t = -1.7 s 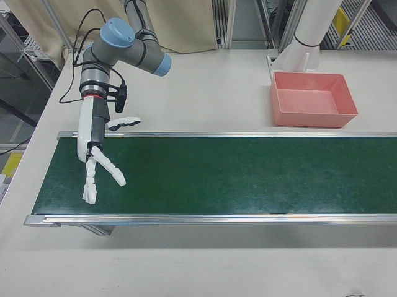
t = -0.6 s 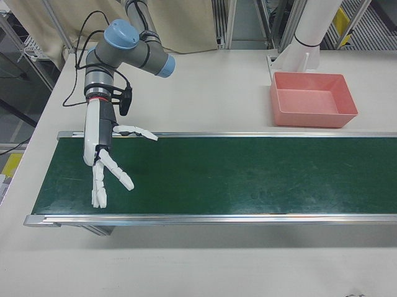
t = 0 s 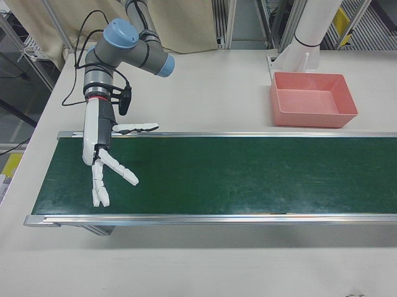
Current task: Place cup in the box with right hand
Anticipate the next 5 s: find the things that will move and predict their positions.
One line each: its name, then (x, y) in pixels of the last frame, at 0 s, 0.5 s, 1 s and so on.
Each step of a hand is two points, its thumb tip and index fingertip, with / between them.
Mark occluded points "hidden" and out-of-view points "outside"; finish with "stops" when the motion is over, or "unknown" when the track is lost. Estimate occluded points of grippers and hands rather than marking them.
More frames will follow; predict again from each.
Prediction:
blue plastic cup: hidden hidden hidden hidden (395, 174) (372, 169) (342, 167) (305, 167) (265, 166) (226, 165) (198, 163)
white five-fingered robot hand: (158, 126)/(137, 183) (159, 134)/(139, 184) (162, 139)/(143, 186) (170, 138)/(152, 189) (178, 138)/(161, 192) (180, 140)/(165, 191) (184, 143)/(171, 192) (191, 146)/(178, 194) (200, 147)/(191, 193) (209, 147)/(203, 192) (215, 148)/(211, 188)

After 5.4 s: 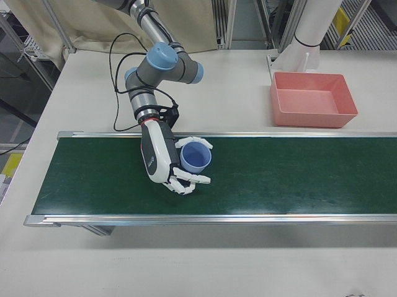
blue plastic cup: (195, 159) (194, 134) (244, 105) (281, 83) (302, 71) (322, 60) (325, 64) (307, 87) (292, 106) stops
white five-fingered robot hand: (212, 147)/(210, 181) (213, 121)/(211, 161) (258, 91)/(265, 130) (290, 69)/(303, 105) (308, 58)/(324, 89) (326, 47)/(345, 73) (335, 41)/(357, 64) (335, 40)/(357, 63) (329, 45)/(348, 70) (286, 83)/(293, 118) (236, 109)/(228, 152)

